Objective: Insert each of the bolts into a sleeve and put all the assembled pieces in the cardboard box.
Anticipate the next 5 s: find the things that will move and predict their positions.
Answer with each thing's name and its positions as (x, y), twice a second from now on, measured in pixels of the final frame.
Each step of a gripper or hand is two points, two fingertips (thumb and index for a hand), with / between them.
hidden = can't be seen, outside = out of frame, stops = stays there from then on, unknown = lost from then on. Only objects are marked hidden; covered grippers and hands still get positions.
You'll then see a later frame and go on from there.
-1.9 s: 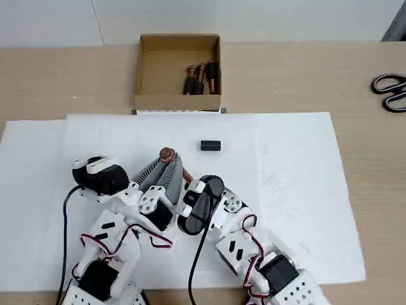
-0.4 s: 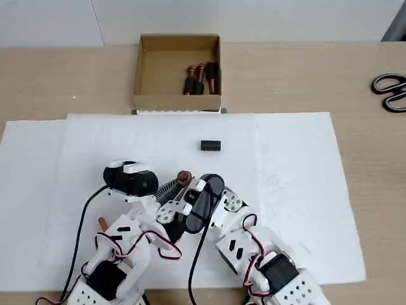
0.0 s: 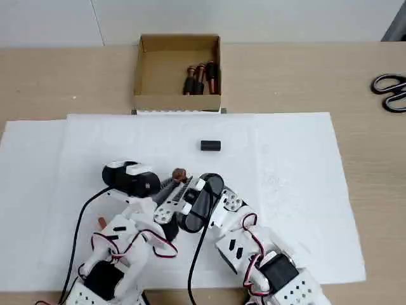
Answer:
copper bolt: (190, 187) (194, 186) (200, 187) (214, 179) (235, 168) (237, 168) (239, 161) (240, 153) hidden hidden hidden
left gripper: (178, 176)/(191, 177) (166, 174)/(192, 182) (159, 172)/(191, 182) (101, 163)/(112, 165) (89, 170)/(98, 172) (91, 173)/(99, 175) stops
right gripper: (186, 190)/(197, 181) (189, 189)/(200, 181) (193, 189)/(204, 181) (207, 182)/(219, 174) (228, 170)/(241, 163) (230, 170)/(243, 163) (229, 160)/(244, 155) (227, 150)/(245, 148) (224, 135)/(242, 133) (221, 119)/(238, 116) (219, 103)/(235, 100)
human hand: outside outside outside outside outside outside outside (101, 275)/(125, 254) (110, 263)/(127, 244) (113, 256)/(122, 234) (115, 246)/(131, 220)

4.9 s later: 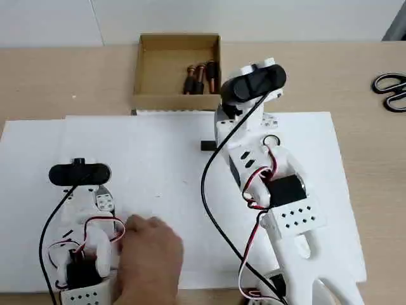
left gripper: (91, 173)/(99, 175) (91, 173)/(99, 175) (91, 173)/(99, 175) (91, 173)/(99, 175) (91, 173)/(99, 175) (91, 173)/(99, 175) (91, 173)/(99, 175) (91, 173)/(99, 175) (95, 173)/(104, 175) (98, 171)/(113, 175) (100, 171)/(118, 176)
right gripper: (219, 107)/(236, 104) (215, 85)/(230, 82) (213, 65)/(227, 62) (217, 58)/(230, 56) (207, 60)/(220, 58) (196, 70)/(204, 61) (195, 74)/(206, 63) (209, 81)/(222, 71) (225, 96)/(240, 87) (234, 130)/(248, 119) (229, 148)/(242, 135)
human hand: (119, 245)/(129, 220) (103, 250)/(138, 218) (90, 254)/(146, 215) outside outside outside outside outside outside outside outside

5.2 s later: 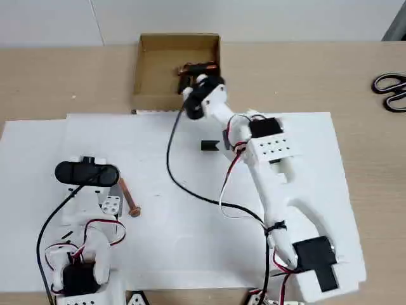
left gripper: (100, 172)/(119, 177) (98, 173)/(118, 178) (110, 173)/(126, 180) (111, 173)/(126, 180) (111, 173)/(126, 180) (110, 173)/(126, 180) (111, 173)/(126, 180) (111, 173)/(127, 181) (111, 173)/(127, 181) (110, 172)/(127, 180) (100, 167)/(121, 170)
right gripper: (223, 151)/(237, 137) (211, 151)/(225, 135) (206, 151)/(219, 135) (202, 151)/(214, 135) (204, 155)/(214, 138) (206, 155)/(214, 138) (208, 154)/(213, 137) (209, 152)/(214, 138) (234, 147)/(239, 136) (275, 142)/(281, 131) (331, 151)/(339, 142)

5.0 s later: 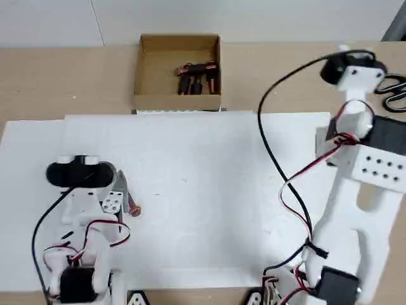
copper bolt: (129, 197) (129, 197) (129, 197) (129, 197) (129, 197) (128, 197) (125, 199) (126, 200) (125, 198) (124, 191) (120, 177)
left gripper: (100, 167)/(121, 170) (83, 144)/(110, 146) (71, 147)/(99, 149) (98, 188)/(120, 189) (112, 200)/(132, 204) (121, 199)/(140, 203) (117, 200)/(135, 204) (117, 203)/(133, 206) (118, 203)/(133, 206) (117, 195)/(130, 197) (115, 180)/(125, 180)
right gripper: (331, 151)/(339, 142) (322, 182)/(331, 175) (318, 203)/(329, 196) (321, 207)/(332, 200) stops

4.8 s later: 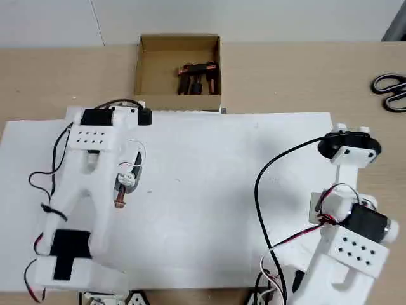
copper bolt: (122, 187) (117, 161) (111, 135) stops
left gripper: (116, 190)/(128, 193) (112, 165)/(119, 162) (109, 140)/(111, 131) (108, 143)/(112, 118) (96, 179)/(139, 147) (67, 184)/(124, 185) (67, 170)/(122, 170) (53, 148)/(77, 147) (39, 130)/(55, 131) (66, 126)/(78, 133) (94, 124)/(101, 136)

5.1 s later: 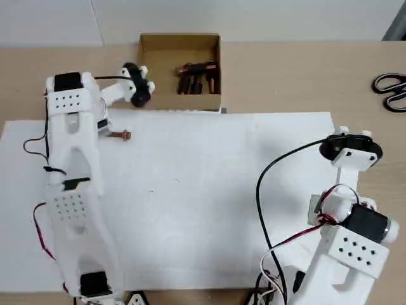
copper bolt: (110, 135) (111, 133) (111, 132) (112, 131) (112, 131) hidden hidden (115, 156) (142, 167) (166, 175) (175, 178)
left gripper: (100, 124)/(105, 136) (110, 125)/(113, 137) (118, 126)/(120, 137) (121, 127)/(122, 136) (119, 121)/(123, 128) (112, 117)/(121, 121) (105, 127)/(115, 127) (102, 141)/(114, 137) (127, 154)/(140, 149) (153, 161)/(167, 159) (162, 164)/(176, 163)
right gripper: (322, 205)/(332, 198) (321, 206)/(331, 199) (320, 207)/(331, 200) (321, 206)/(332, 199) (320, 202)/(331, 196) (309, 197)/(322, 192) (288, 193)/(302, 188) (264, 187)/(279, 183) (229, 193)/(245, 186) (196, 203)/(211, 192) (187, 203)/(202, 191)

